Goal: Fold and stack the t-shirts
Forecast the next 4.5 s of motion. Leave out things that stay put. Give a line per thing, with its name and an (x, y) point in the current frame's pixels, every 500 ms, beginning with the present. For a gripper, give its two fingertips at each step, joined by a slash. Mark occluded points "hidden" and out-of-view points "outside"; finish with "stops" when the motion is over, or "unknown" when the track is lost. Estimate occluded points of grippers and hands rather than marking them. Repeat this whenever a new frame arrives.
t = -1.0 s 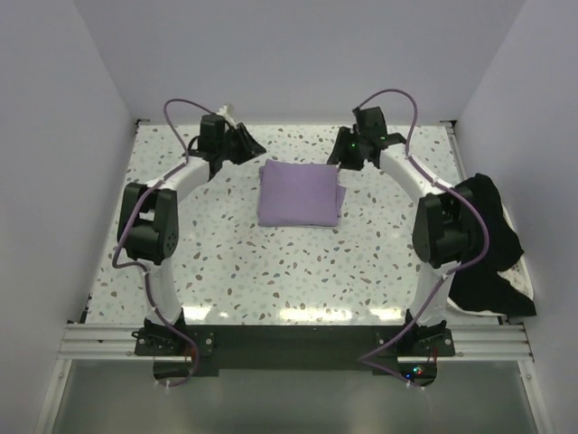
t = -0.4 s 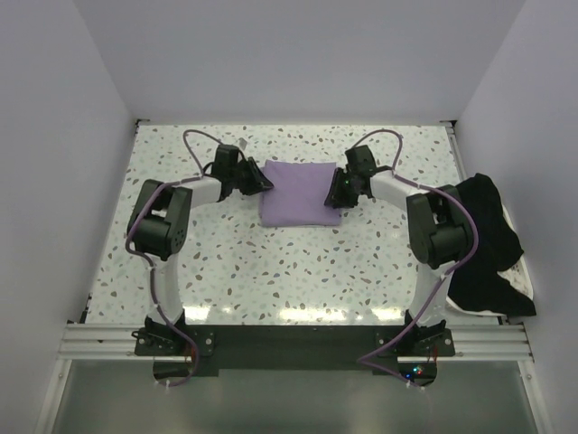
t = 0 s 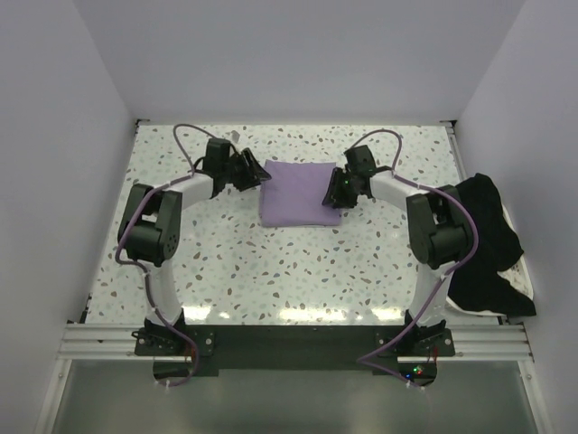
folded purple t-shirt: (300, 193) (300, 193) (293, 190) (254, 178) (209, 164) (190, 158) (178, 154) stops
robot's left gripper: (261, 182)/(270, 177) (252, 192)/(269, 187) (266, 191)/(267, 191) (221, 170)/(221, 170) (172, 155)/(172, 155) (147, 149)/(147, 149) (144, 147)/(144, 147) (137, 148)/(150, 147) (132, 128)/(161, 118) (225, 189)/(256, 187)
robot's right gripper: (324, 203)/(333, 206) (324, 188)/(340, 193) (337, 207)/(353, 210) (343, 225)/(358, 227) (344, 233)/(359, 235) (342, 236)/(357, 238) stops

